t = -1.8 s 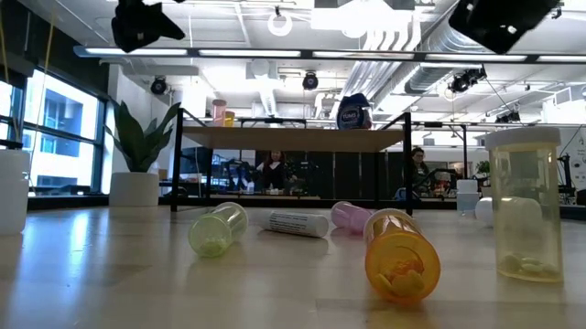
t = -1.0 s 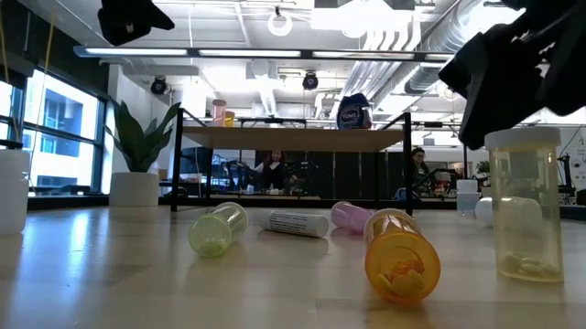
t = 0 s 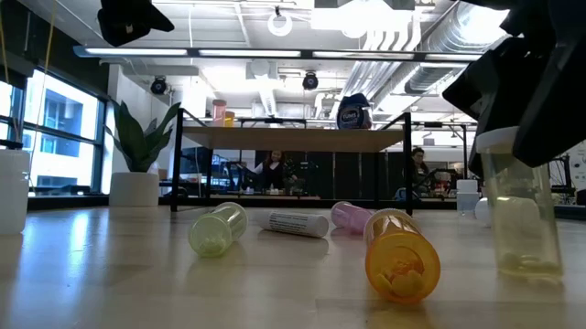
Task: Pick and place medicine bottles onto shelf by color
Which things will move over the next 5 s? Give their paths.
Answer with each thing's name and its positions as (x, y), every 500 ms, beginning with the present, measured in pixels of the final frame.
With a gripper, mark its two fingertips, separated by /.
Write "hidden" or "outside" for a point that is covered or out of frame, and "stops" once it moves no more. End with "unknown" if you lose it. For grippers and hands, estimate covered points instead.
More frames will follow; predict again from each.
translucent yellow pill bottle with white cap: (520, 203) (448, 128) (344, 69) (342, 65) (364, 83) (377, 103) (375, 113) stops
robot's left gripper: (173, 30)/outside (174, 36)/(174, 3) (189, 54)/(189, 30) (191, 54)/(190, 33) (191, 54)/(191, 32) (191, 54)/(192, 32) (191, 54)/(192, 32) (190, 55)/(189, 30) (148, 57)/(136, 23) (79, 76)/(43, 43) (42, 140)/outside
robot's right gripper: (528, 172)/(491, 181) (433, 91)/(420, 111) (338, 49)/(342, 64) (337, 53)/(342, 61) (362, 77)/(366, 80) (370, 100)/(374, 103) (369, 108)/(373, 110) (369, 105)/(377, 109) (361, 71)/(369, 77) (358, 58)/(367, 63) (359, 57)/(367, 62)

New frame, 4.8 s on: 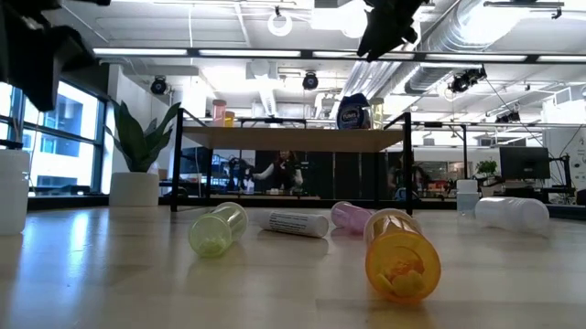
opaque white pill bottle: (8, 192) (8, 192) (7, 191) (48, 165) (151, 98) (225, 62) (239, 71) (240, 89) (243, 109) (246, 115) (246, 115)
robot's left gripper: (48, 116)/(1, 94) (25, 161)/outside (23, 186)/outside (18, 184)/(1, 183) (151, 102)/(151, 88) (234, 57)/(237, 49) (230, 56)/(235, 53) (240, 85)/(245, 81) (241, 106)/(244, 102) (244, 114)/(247, 111) (243, 115)/(247, 111)

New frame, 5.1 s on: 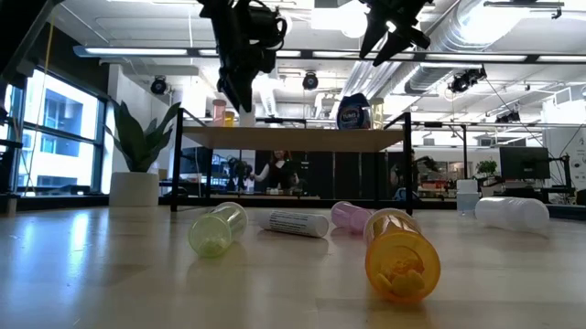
robot's left gripper: (243, 115)/(247, 111) (238, 105)/(243, 102) (235, 75)/(241, 68) (244, 40)/(247, 23) (230, 61)/(234, 44) (219, 52)/(223, 35) (212, 43)/(214, 26) (212, 45)/(213, 29) stops
robot's right gripper: (361, 59)/(373, 67) (376, 44)/(389, 50) (414, 40)/(428, 44) (440, 90)/(456, 94) (454, 121)/(473, 125) (455, 131)/(475, 136) (455, 151)/(477, 154) (469, 141)/(492, 143) (452, 159)/(474, 164) (454, 166)/(476, 170) (456, 185)/(479, 190)

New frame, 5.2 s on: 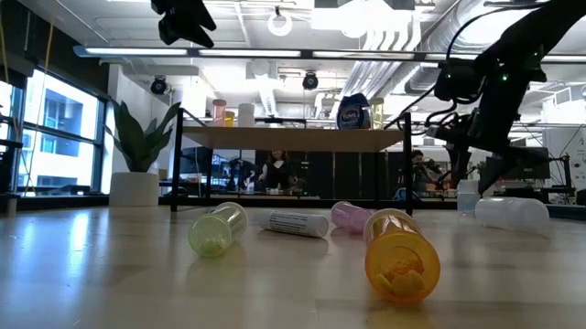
small white bottle with pale blue label: (468, 197) (469, 193) (461, 170) (449, 127) (416, 75) (384, 95) hidden hidden hidden hidden hidden
robot's left gripper: (212, 46)/(214, 31) (213, 46)/(214, 32) (214, 49)/(215, 39) (209, 57)/(212, 50) (215, 53)/(219, 46) (216, 57)/(221, 50) stops
robot's right gripper: (453, 189)/(475, 195) (461, 191)/(474, 195) (451, 167)/(465, 170) (442, 119)/(455, 122) (409, 69)/(419, 74) (382, 82)/(390, 85) (367, 104)/(373, 107) (365, 121)/(372, 124) (364, 123)/(372, 126) stops

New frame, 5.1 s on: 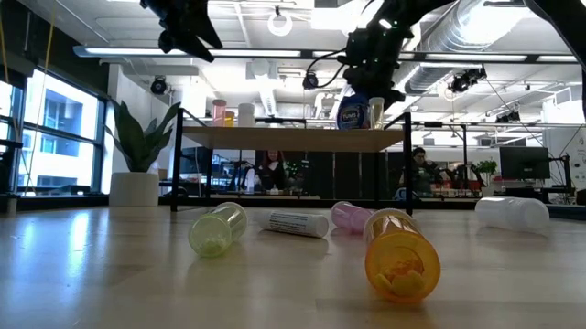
robot's left gripper: (213, 60)/(221, 49) (212, 60)/(221, 48) (189, 69)/(200, 52) (132, 70)/(150, 54) (28, 58)/(56, 36) outside outside outside outside outside (73, 99)/(80, 80)
robot's right gripper: (359, 120)/(370, 125) (357, 112)/(367, 117) (358, 96)/(368, 101) (367, 78)/(378, 84) (360, 66)/(372, 75) (354, 57)/(366, 67) (356, 53)/(367, 64) (357, 51)/(368, 61) (357, 51)/(368, 61) (356, 44)/(366, 57) (354, 8)/(356, 30)

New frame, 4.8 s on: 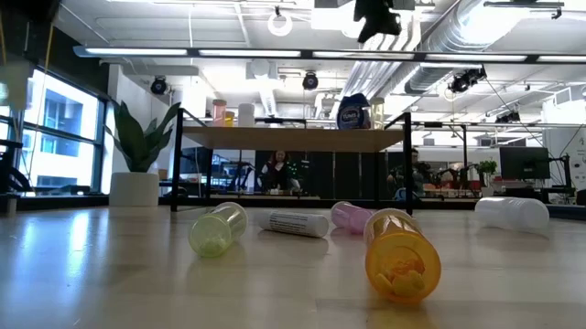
translucent pale green pill bottle: (9, 86) (135, 61) (261, 36) (288, 21) (296, 11) (295, 9) (294, 10) (289, 17) (283, 25) (276, 43) (267, 82)
robot's left gripper: outside (182, 90)/(190, 74) (266, 59)/(272, 46) (296, 35)/(302, 27) (303, 14)/(308, 7) (300, 12)/(305, 7) (299, 13)/(305, 9) (297, 18)/(302, 14) (286, 32)/(299, 26) (244, 41)/(258, 37) (226, 62)/(239, 60)
robot's right gripper: (356, 23)/(361, 41) (351, 2)/(352, 25) (353, 2)/(351, 24) outside/(310, 0) outside outside/(292, 4) outside/(289, 1) outside/(290, 3) (286, 13)/(288, 20) (271, 32)/(274, 37) (258, 73)/(262, 77)

